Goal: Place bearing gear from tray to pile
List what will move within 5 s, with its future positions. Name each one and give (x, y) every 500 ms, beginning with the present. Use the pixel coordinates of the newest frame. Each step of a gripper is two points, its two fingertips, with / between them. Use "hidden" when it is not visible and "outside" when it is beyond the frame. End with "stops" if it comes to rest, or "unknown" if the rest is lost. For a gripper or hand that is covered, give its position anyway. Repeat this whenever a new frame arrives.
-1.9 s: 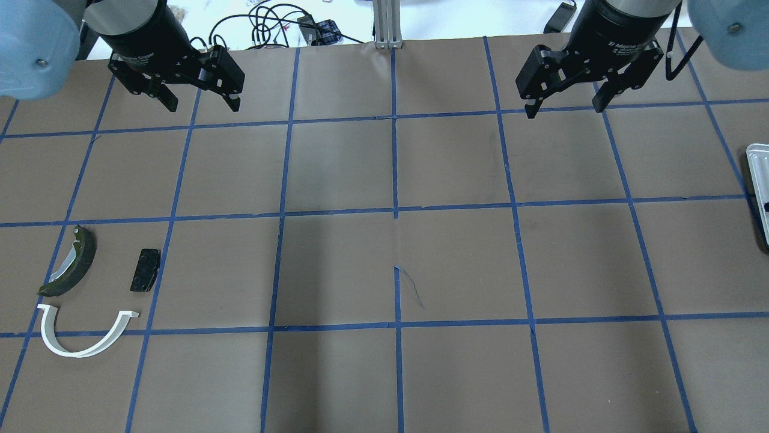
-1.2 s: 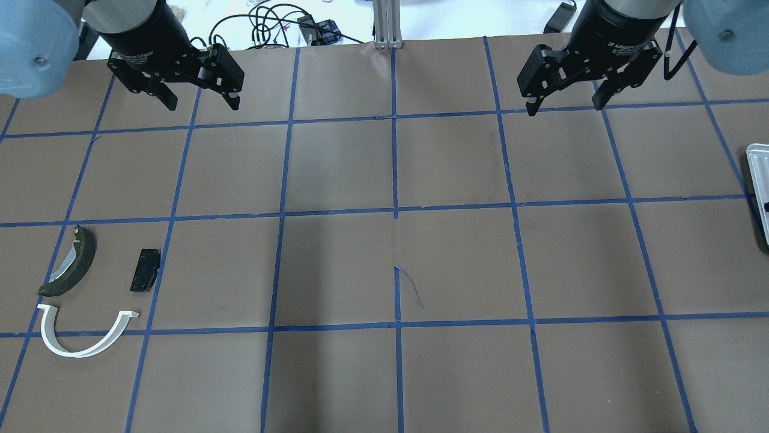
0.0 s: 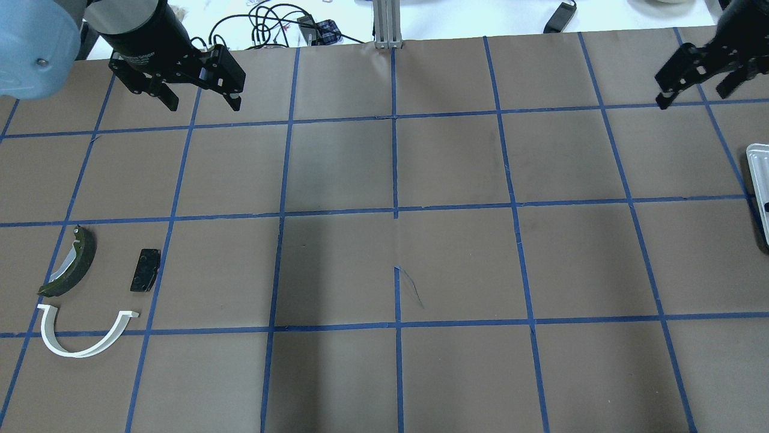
robot's right gripper: (662, 104)/(720, 94) (768, 134)/outside outside outside outside outside outside outside outside outside (705, 153)/(715, 150)

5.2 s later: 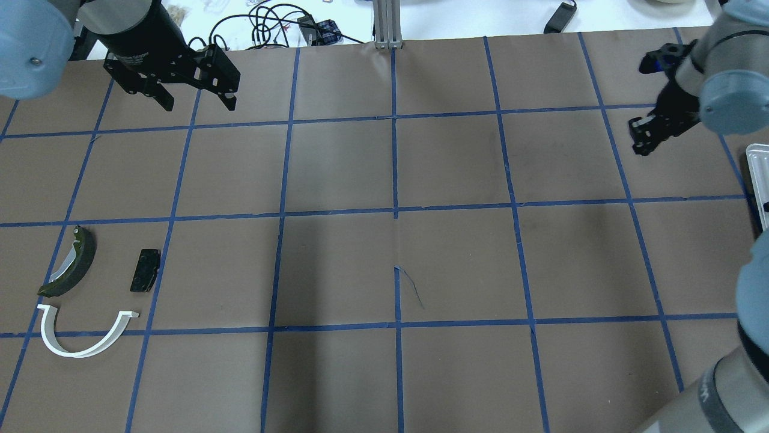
small black bearing gear: (640, 150) (497, 166) (390, 213) (367, 234) (361, 241) (361, 241) (361, 241) (361, 241) (361, 241) (360, 238) (346, 227)
robot's left gripper: (175, 106)/(232, 106) (173, 106)/(231, 105) (174, 107)/(231, 106) (175, 109)/(232, 108) (207, 144)/(260, 143) (291, 185)/(340, 183) (335, 222)/(378, 221) (348, 238)/(390, 239) (349, 244)/(389, 244) (363, 242)/(375, 243) (347, 227)/(358, 228)
robot's right gripper: (639, 149)/(650, 147) (488, 164)/(500, 164) (383, 214)/(395, 215) (361, 229)/(376, 232) (367, 201)/(409, 204) (477, 161)/(521, 158) (604, 143)/(646, 128) (701, 159)/(735, 132) (768, 187)/outside outside outside

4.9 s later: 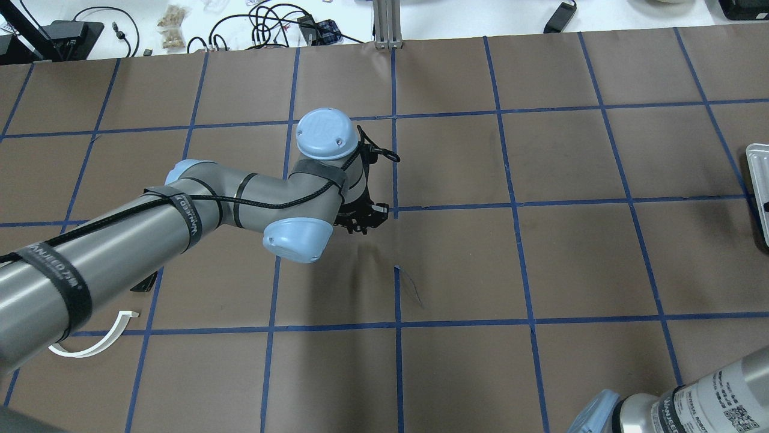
small black bearing gear: (357, 227) (272, 226) (206, 233) (151, 246) (109, 259) (129, 267) stops
small black bearing gear: (767, 207) (767, 207) (767, 207) (767, 207) (767, 207) (767, 207) (767, 204) (755, 193) (652, 179) (532, 179) (461, 208)
robot's left gripper: (352, 229)/(363, 230) (279, 223)/(291, 224) (168, 236)/(180, 239) (99, 249)/(110, 252) (100, 257)/(110, 260) (82, 251)/(117, 261) (89, 230)/(134, 241) (135, 196)/(186, 201) (184, 163)/(240, 161) (230, 167)/(287, 163) (236, 167)/(293, 163)
robot's right gripper: outside outside outside outside outside outside outside outside (661, 175)/(668, 169) (520, 181)/(530, 177) (418, 216)/(430, 215)

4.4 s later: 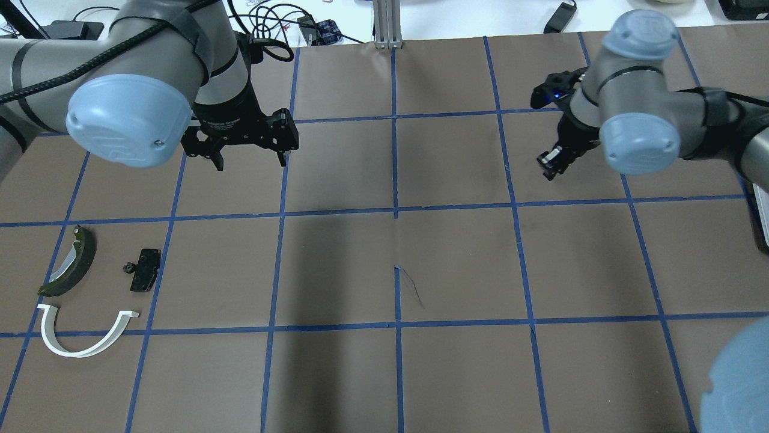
small black bearing gear: (548, 172) (477, 201) (406, 231) (369, 247) (365, 250) (365, 250) (365, 250) (365, 250) (365, 250) (365, 250) (363, 243)
robot's left gripper: (223, 166)/(280, 162) (235, 168)/(292, 164) (238, 156)/(293, 150) (219, 154)/(275, 152) (223, 162)/(279, 159) (298, 191)/(347, 183) (343, 221)/(386, 216) (347, 237)/(389, 235) (344, 245)/(385, 244) (355, 246)/(374, 246) (359, 244)/(370, 244)
robot's right gripper: (552, 176)/(561, 171) (436, 207)/(447, 205) (380, 239)/(391, 239) (361, 243)/(382, 243) (386, 176)/(432, 174) (479, 113)/(532, 103) (513, 95)/(570, 83) (524, 110)/(583, 99) (524, 117)/(582, 106) (518, 123)/(575, 113) (522, 120)/(582, 111)

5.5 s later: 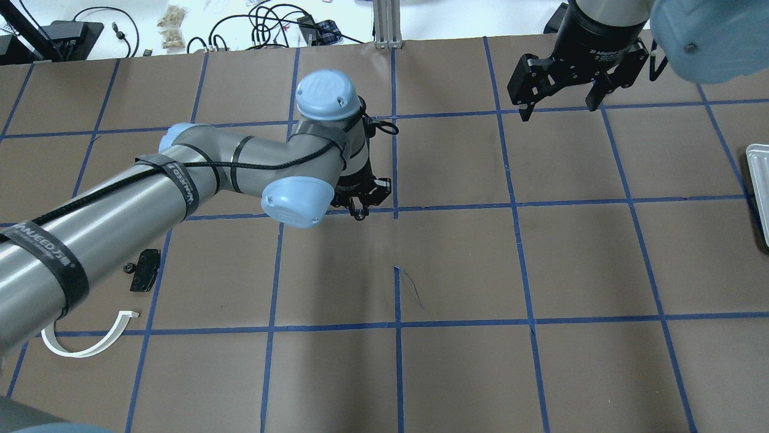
small black bearing gear: (358, 214) (277, 174) (158, 171) (71, 198) (68, 243) (99, 269) (95, 271) stops
robot's left gripper: (354, 212)/(365, 211) (283, 169)/(295, 170) (152, 167)/(164, 169) (68, 196)/(78, 198) (61, 241)/(71, 243) (65, 249)/(79, 251) (47, 244)/(86, 249) (48, 226)/(92, 232) (84, 159)/(137, 161) (165, 133)/(223, 132) (191, 142)/(249, 137)
robot's right gripper: (526, 116)/(588, 107) (527, 114)/(590, 105) (522, 109)/(586, 102) (527, 125)/(592, 119) (526, 128)/(590, 122) (522, 135)/(585, 129) stops

